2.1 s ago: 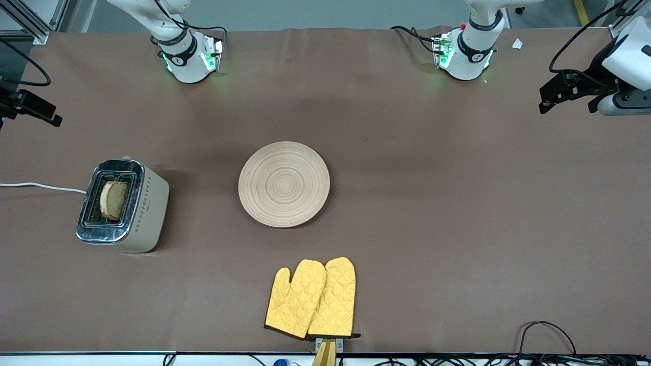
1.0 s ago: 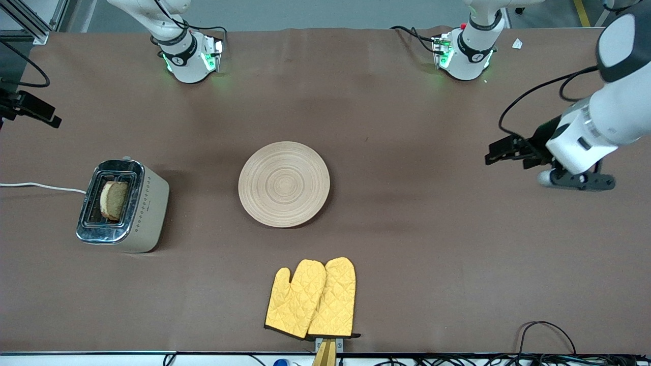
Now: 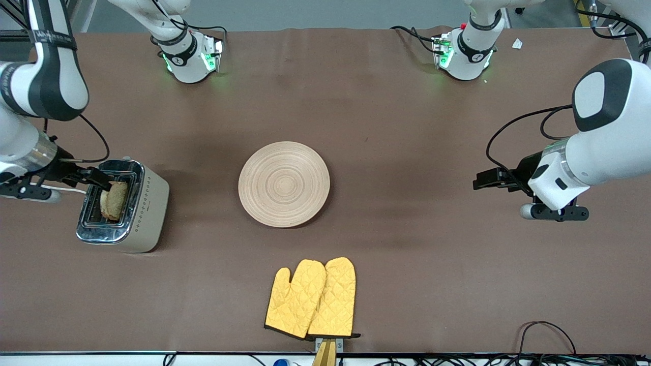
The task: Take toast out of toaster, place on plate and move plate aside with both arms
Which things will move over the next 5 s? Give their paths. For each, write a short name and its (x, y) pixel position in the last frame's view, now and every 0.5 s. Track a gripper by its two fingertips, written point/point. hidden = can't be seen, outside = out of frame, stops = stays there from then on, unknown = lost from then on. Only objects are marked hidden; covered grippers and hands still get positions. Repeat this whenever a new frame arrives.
slice of toast: (114, 200) (114, 200) (156, 199) (227, 198) (297, 196) (314, 189) (299, 186) (282, 182) (274, 180) stops
robot's left gripper: (475, 186)/(507, 188) (481, 191)/(513, 192) (484, 191)/(516, 192) (479, 190)/(512, 192) (466, 185)/(499, 189) (468, 182)/(502, 186) (459, 181)/(492, 186) (440, 190)/(469, 194) (413, 198)/(440, 202) (380, 210)/(404, 212) (346, 210)/(364, 212)
robot's right gripper: (76, 185)/(108, 189) (98, 194)/(117, 197) (95, 187)/(99, 188) (151, 167)/(154, 167) (285, 188)/(287, 188) (306, 180)/(308, 180) (283, 180)/(286, 180) (264, 179)/(267, 179) (249, 173)/(259, 173) (194, 171)/(221, 172) (87, 171)/(117, 173)

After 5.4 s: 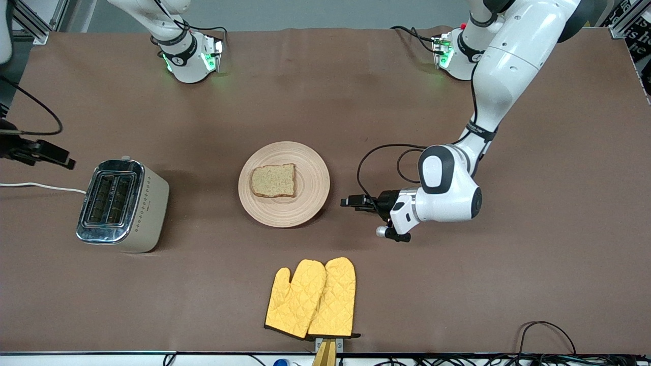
slice of toast: (274, 180) (274, 180) (274, 180) (274, 180) (272, 181) (275, 196) (295, 227) (375, 244) (443, 225) (459, 211) (460, 208)
round wooden plate: (284, 184) (284, 184) (284, 184) (284, 184) (283, 185) (287, 199) (309, 229) (391, 246) (459, 227) (473, 213) (473, 211)
robot's left gripper: (341, 203)/(354, 207) (333, 195)/(343, 201) (326, 193)/(335, 198) (321, 191)/(329, 195) (319, 189)/(324, 192) (321, 195)/(322, 196) (352, 224)/(353, 225) (444, 244)/(445, 244) (504, 223)/(504, 224) (514, 211)/(514, 212) (515, 209)/(516, 210)
robot's right gripper: (37, 162)/(73, 166) (6, 131)/(48, 135) (32, 130)/(76, 130) (26, 129)/(71, 130) (21, 128)/(66, 130) (0, 122)/(44, 128) (14, 124)/(59, 127) stops

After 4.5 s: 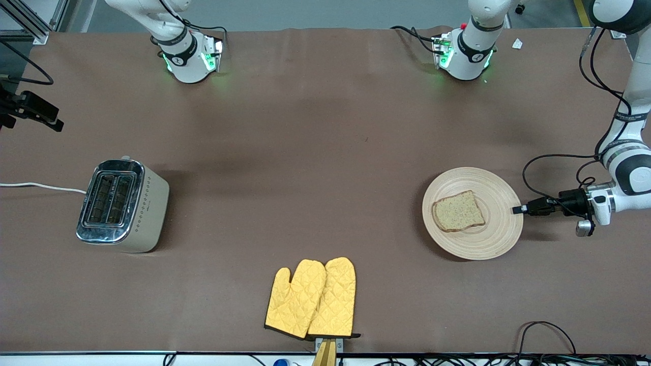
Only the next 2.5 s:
robot's left gripper: (513, 212)/(514, 213) (514, 209)/(515, 210) (534, 219)/(540, 220) (501, 217)/(523, 216) (505, 189)/(540, 190) (556, 147)/(604, 144)

